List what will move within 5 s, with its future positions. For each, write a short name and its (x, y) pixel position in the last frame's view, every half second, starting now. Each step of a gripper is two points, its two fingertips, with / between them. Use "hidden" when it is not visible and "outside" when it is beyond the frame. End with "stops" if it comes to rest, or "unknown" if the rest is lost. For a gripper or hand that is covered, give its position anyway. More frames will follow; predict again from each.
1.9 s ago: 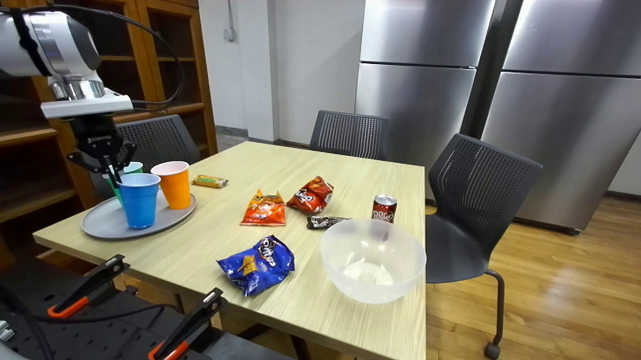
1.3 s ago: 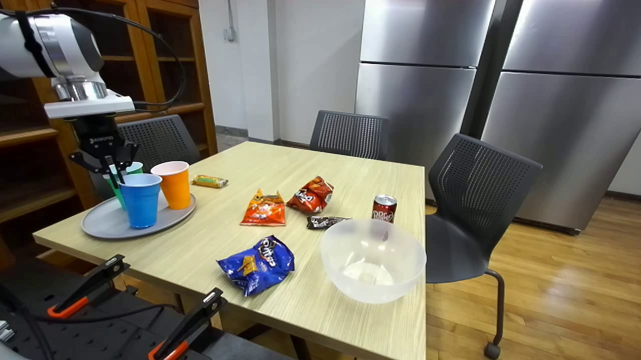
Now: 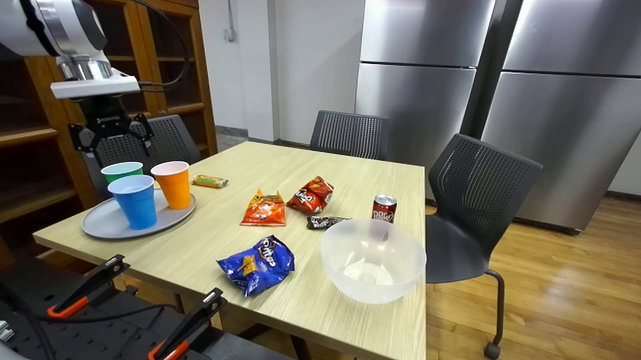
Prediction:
gripper: (147, 156)/(106, 166) (175, 137)/(136, 146) (208, 131)/(171, 137) (239, 136)/(203, 139) (260, 143)/(225, 142) (267, 147)/(232, 145) (266, 153)/(233, 150) (275, 166)/(245, 160) (278, 180)/(253, 170) (278, 193)/(256, 180) (278, 202)/(259, 188)

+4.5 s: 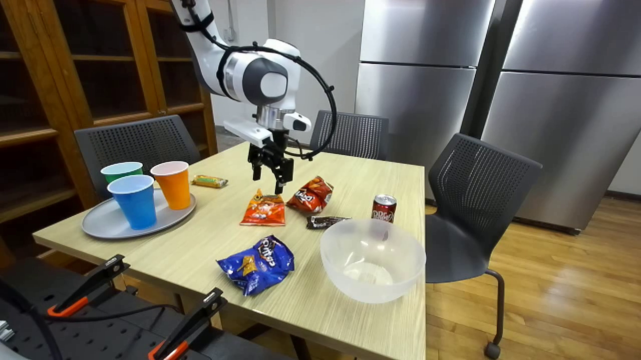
orange Cheetos bag: (264, 210) (264, 210) (264, 210) (264, 210) (265, 209) (266, 199) (267, 189) (273, 179) (287, 173) (308, 178) (328, 197)
gripper: (278, 193)/(256, 181) (278, 202)/(259, 189) (280, 205)/(263, 192) (280, 207)/(265, 194) (275, 206)/(270, 202) (273, 204)/(273, 204) (272, 189)/(272, 189) (276, 172)/(276, 171) (293, 165)/(293, 165) (313, 168)/(313, 168) (336, 188)/(336, 188)

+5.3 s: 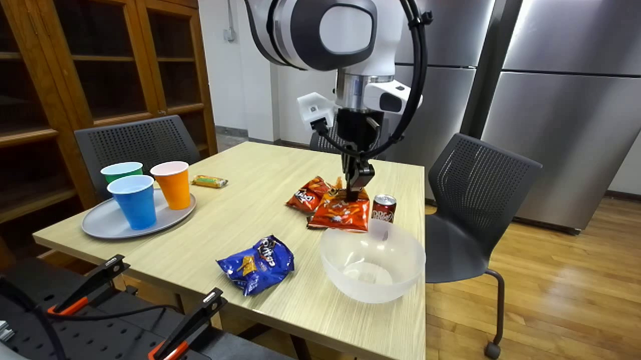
orange Cheetos bag: (342, 209) (351, 222) (361, 234) (368, 246) (367, 253) stops
gripper: (351, 200)/(351, 200) (365, 222)/(365, 221) (376, 230)/(376, 230) (379, 240)/(379, 239) (377, 247)/(375, 244) (376, 232)/(368, 217) (358, 198)/(341, 181) (326, 181)/(302, 169) (301, 190)/(269, 181) (283, 211)/(243, 204) (270, 234)/(225, 228)

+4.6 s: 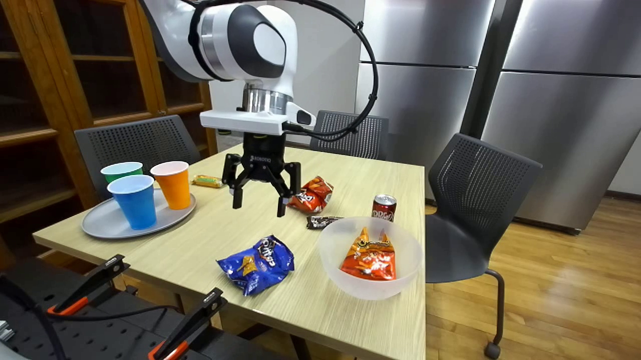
blue Doritos bag: (258, 265) (258, 265) (258, 265) (258, 265) (258, 265) (261, 264) (266, 256) (278, 232) (297, 201) (321, 197) (336, 207)
gripper: (280, 215)/(239, 208) (268, 239)/(223, 233) (268, 257)/(223, 250) (276, 260)/(233, 252) (274, 260)/(244, 255) (264, 259)/(257, 257) (266, 251)/(266, 251) (276, 226)/(275, 225) (296, 194)/(295, 194) (322, 186)/(321, 186) (338, 198)/(338, 198)

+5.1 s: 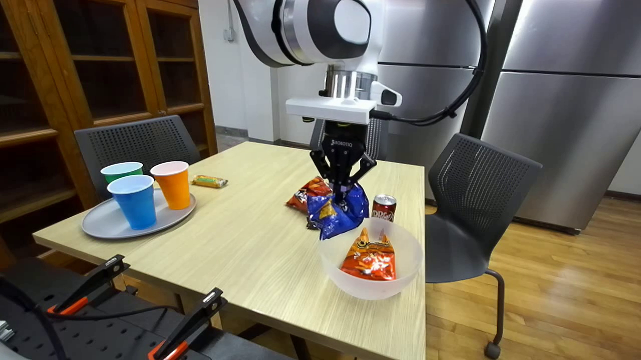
blue Doritos bag: (339, 210) (344, 222) (350, 229) (354, 230) (354, 232) (354, 235) stops
gripper: (338, 203)/(337, 203) (342, 218)/(342, 218) (352, 223)/(352, 222) (356, 225)/(355, 224) (357, 230)/(351, 227) (370, 224)/(345, 213) (375, 189)/(341, 177) (351, 165)/(319, 156) (327, 157)/(297, 150) (310, 166)/(284, 158) (307, 177)/(284, 169)

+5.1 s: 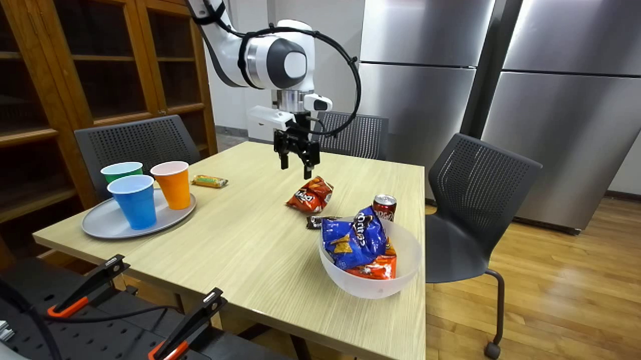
red Doritos bag: (311, 196) (311, 196) (311, 196) (312, 196) (313, 191) (314, 182) (314, 172) (321, 165) (330, 159) (339, 153) (352, 166)
gripper: (308, 178)/(285, 170) (313, 184)/(292, 175) (316, 190)/(296, 181) (315, 192)/(300, 185) (310, 192)/(306, 190) (308, 190)/(308, 190) (306, 172)/(306, 172) (308, 154)/(308, 154) (314, 143)/(314, 143) (328, 145)/(327, 145) (340, 160)/(340, 159)

